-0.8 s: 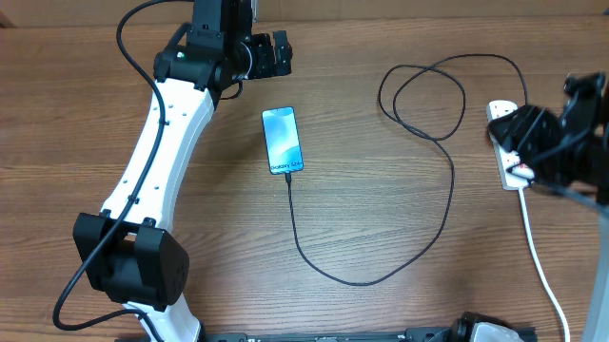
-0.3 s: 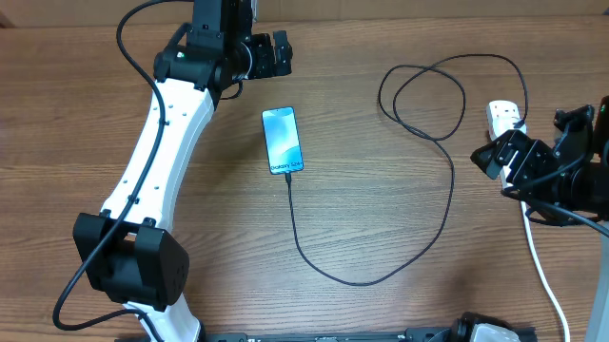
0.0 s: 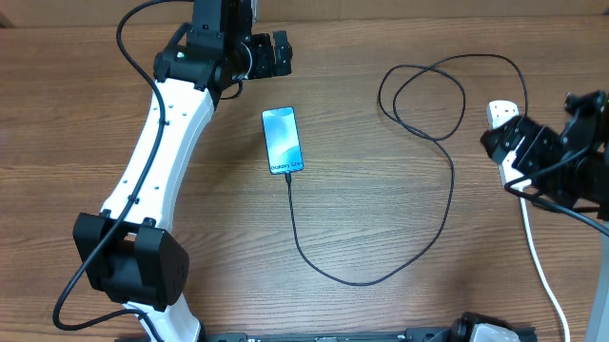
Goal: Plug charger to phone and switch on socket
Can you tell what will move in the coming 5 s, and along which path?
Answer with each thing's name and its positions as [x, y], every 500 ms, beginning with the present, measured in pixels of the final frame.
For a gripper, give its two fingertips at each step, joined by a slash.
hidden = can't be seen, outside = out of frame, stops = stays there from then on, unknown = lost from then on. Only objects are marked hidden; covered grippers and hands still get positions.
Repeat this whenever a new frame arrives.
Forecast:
robot's left gripper: [243, 59]/[288, 52] [243, 59]/[288, 52] [243, 59]/[288, 52] [243, 59]/[288, 52] [243, 59]/[288, 52] [243, 59]/[288, 52] [243, 59]/[288, 52] [243, 59]/[288, 52] [230, 54]/[278, 50] [223, 78]/[270, 84] [187, 144]/[234, 147]
robot's right gripper: [486, 138]/[531, 168] [522, 118]/[576, 141] [486, 152]/[536, 163] [468, 176]/[515, 183] [459, 184]/[504, 191] stops

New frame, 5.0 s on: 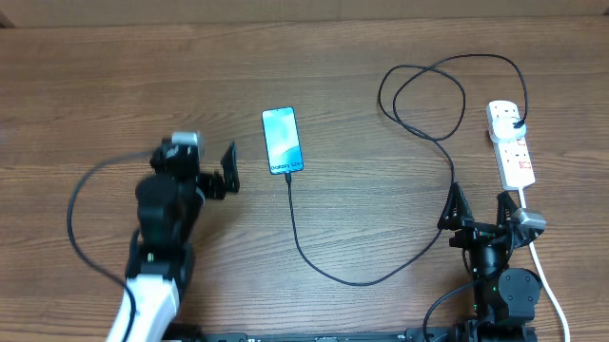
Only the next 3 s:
robot's left gripper: [187, 144]/[234, 147] [180, 185]/[228, 189] [181, 207]/[228, 210] [171, 198]/[221, 201] stops

